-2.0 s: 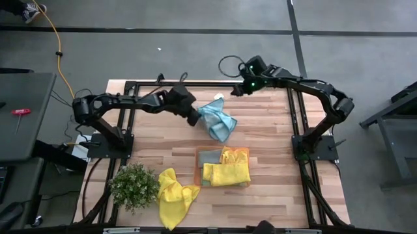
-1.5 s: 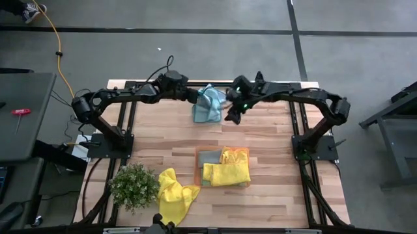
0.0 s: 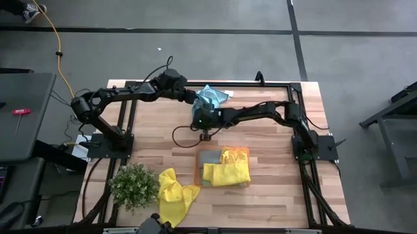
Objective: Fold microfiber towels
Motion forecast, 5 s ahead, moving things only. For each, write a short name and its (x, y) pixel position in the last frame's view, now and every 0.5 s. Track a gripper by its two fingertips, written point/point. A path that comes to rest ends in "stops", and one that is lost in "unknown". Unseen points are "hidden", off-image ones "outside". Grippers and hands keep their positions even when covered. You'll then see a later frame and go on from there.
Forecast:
light blue microfiber towel: (208, 104) (207, 103) (206, 103) (206, 102) (208, 101) (214, 103) (217, 109) (220, 116) stops
robot's left gripper: (197, 97)/(197, 97) (193, 90)/(193, 90) (195, 93)/(195, 93) (195, 93)/(195, 93) (192, 89)/(192, 89) (189, 83)/(189, 83) (185, 106)/(185, 106) (193, 119)/(193, 119) (197, 122)/(197, 122) stops
robot's right gripper: (200, 122)/(200, 121) (212, 115)/(212, 115) (201, 130)/(199, 121) (203, 120)/(202, 115) (204, 114)/(204, 114) (228, 105)/(228, 105) (237, 109)/(237, 109) (243, 123)/(243, 123) (242, 120)/(242, 119) (241, 112)/(245, 109) (240, 120)/(246, 118)

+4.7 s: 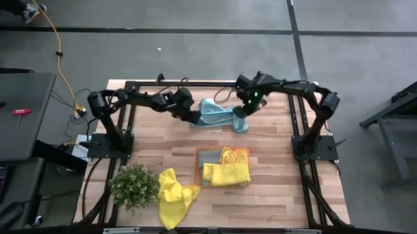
light blue microfiber towel: (220, 116) (220, 116) (220, 116) (220, 113) (218, 100) (215, 81) (215, 71) (214, 72) (214, 74) (213, 62) (192, 54)
robot's left gripper: (197, 122)/(197, 122) (197, 122)/(197, 122) (197, 122)/(197, 122) (198, 120)/(198, 120) (194, 92)/(194, 92) (176, 71)/(176, 71) (172, 48)/(172, 48) (166, 57)/(166, 57) (164, 71)/(165, 71) (161, 43)/(161, 43) (152, 24)/(152, 24)
robot's right gripper: (242, 118)/(247, 115) (239, 120)/(246, 118) (239, 123)/(244, 121) (241, 117)/(242, 117) (248, 95)/(248, 95) (257, 68)/(257, 68) (260, 51)/(260, 51) (262, 52)/(262, 52) (261, 56)/(261, 56) (262, 43)/(262, 43) (270, 35)/(270, 35)

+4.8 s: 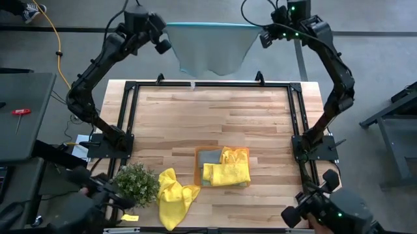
light blue microfiber towel: (212, 48) (160, 63) (178, 73) (200, 85) (202, 103) (195, 107) (191, 105) stops
robot's left gripper: (157, 23)/(157, 23) (158, 40)/(158, 40) (181, 44)/(181, 44) (196, 70)/(196, 70) (186, 73)/(186, 73) (159, 76)/(159, 76) (173, 91)/(173, 91) (169, 87)/(169, 87) (171, 86)/(171, 86) stops
robot's right gripper: (267, 29)/(267, 29) (272, 51)/(272, 51) (263, 51)/(263, 51) (261, 52)/(261, 52) (250, 65)/(250, 65) (250, 65)/(250, 65) (236, 78)/(236, 77) (205, 125)/(205, 118) (183, 132)/(183, 124) (182, 133)/(180, 126) (183, 132)/(183, 131)

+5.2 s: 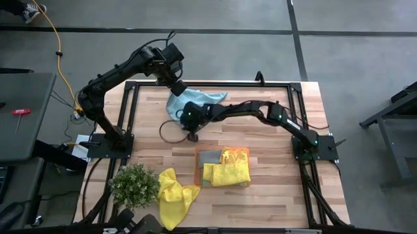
light blue microfiber towel: (191, 105) (192, 103) (205, 101) (209, 81) (213, 62) (208, 57) (207, 56) (211, 62) (214, 79) (214, 96) (214, 109)
robot's left gripper: (173, 83)/(173, 83) (169, 79)/(169, 79) (176, 78)/(176, 78) (176, 62)/(176, 62) (161, 44)/(161, 44) (157, 32)/(157, 32) (153, 23)/(153, 23) (157, 35)/(157, 35) (166, 66)/(166, 66) (167, 86)/(167, 86) (168, 123)/(168, 123)
robot's right gripper: (186, 129)/(186, 129) (207, 115)/(207, 115) (230, 99)/(230, 99) (250, 66)/(250, 66) (256, 41)/(256, 41) (255, 41)/(255, 41) (256, 43)/(256, 43) (260, 41)/(260, 41) (257, 61)/(257, 61) (252, 89)/(252, 89) (252, 115)/(252, 115)

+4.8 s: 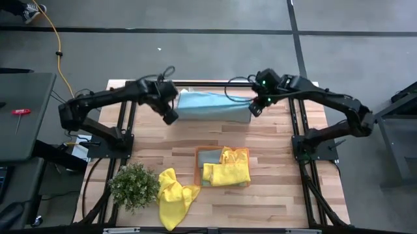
light blue microfiber towel: (214, 107) (214, 113) (214, 120) (213, 122) (214, 120) (214, 118) stops
robot's left gripper: (166, 110)/(166, 110) (170, 133)/(170, 133) (171, 141)/(171, 141) (172, 131)/(172, 131) (177, 111)/(177, 111) (178, 103)/(178, 103) (178, 101)/(178, 101) (175, 98)/(177, 99) (173, 90)/(178, 95) (176, 119)/(176, 125) (178, 120)/(177, 126)
robot's right gripper: (252, 105)/(252, 105) (253, 127)/(253, 127) (254, 135)/(254, 135) (251, 128)/(251, 128) (253, 114)/(253, 114) (252, 110)/(252, 110) (252, 108)/(252, 108) (250, 106)/(251, 105) (248, 98)/(254, 95) (250, 101)/(255, 97) (250, 101)/(255, 97)

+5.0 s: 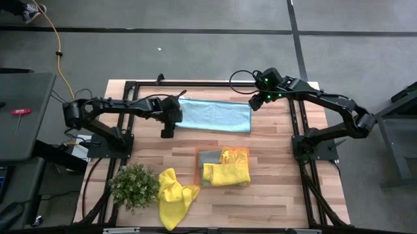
robot's left gripper: (178, 120)/(177, 126) (176, 124)/(175, 129) (175, 124)/(174, 130) (175, 128)/(175, 128) (175, 128)/(175, 129) (175, 129)/(175, 129) (174, 129)/(174, 129) (171, 131)/(171, 131) (173, 122)/(173, 122) (176, 112)/(176, 112) (175, 109)/(175, 109)
robot's right gripper: (250, 101)/(255, 97) (250, 101)/(255, 97) (250, 101)/(256, 97) (252, 119)/(254, 114) (246, 135)/(246, 128) (247, 135)/(247, 127) (248, 131)/(248, 131) (250, 135)/(250, 135) (249, 122)/(249, 122) (251, 117)/(251, 117) (251, 115)/(251, 115)

